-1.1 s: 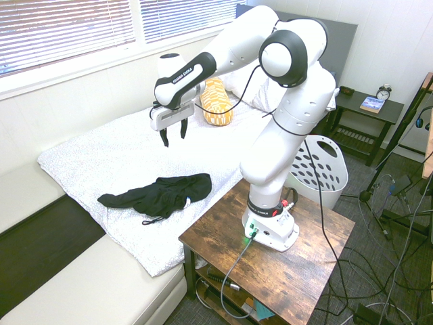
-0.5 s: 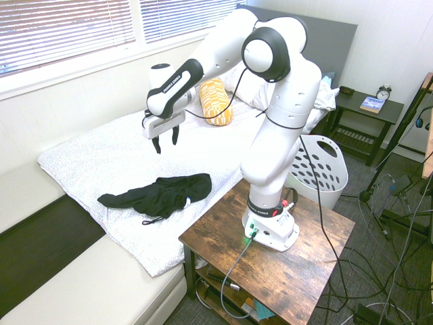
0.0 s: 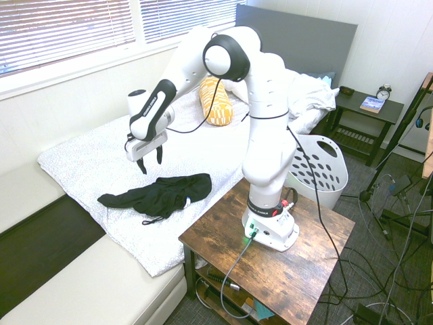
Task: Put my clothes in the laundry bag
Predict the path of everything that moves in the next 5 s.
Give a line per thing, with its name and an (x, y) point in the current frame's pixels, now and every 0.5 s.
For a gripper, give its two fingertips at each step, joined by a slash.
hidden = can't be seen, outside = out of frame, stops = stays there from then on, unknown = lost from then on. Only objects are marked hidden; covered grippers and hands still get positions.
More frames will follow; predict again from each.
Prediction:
black garment: (161, 195) (161, 195) (161, 195) (162, 195) (163, 194) (163, 193) (163, 192) (166, 180) (177, 150) (221, 100) (283, 115)
robot gripper: (145, 174)/(160, 164) (139, 205)/(151, 189) (150, 215)/(161, 198) (158, 215)/(166, 199) (163, 210)/(168, 201) (166, 204)/(168, 201) (165, 200)/(167, 197) (167, 173)/(169, 169) (177, 118)/(179, 115) (219, 63)/(221, 60) (285, 82)/(287, 79)

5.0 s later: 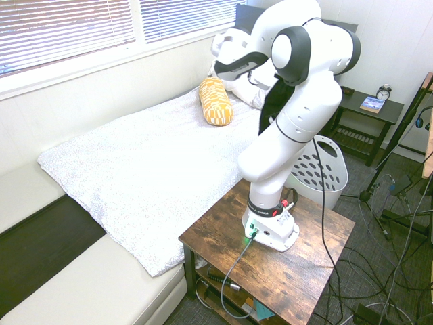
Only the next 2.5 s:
black garment: (283, 115) (313, 150) hidden hidden hidden hidden
robot gripper: (285, 82)/(287, 79) (311, 117)/(313, 115) (307, 138)/(316, 134) (296, 156)/(313, 149) (265, 143)/(281, 135) (229, 123)/(243, 114)

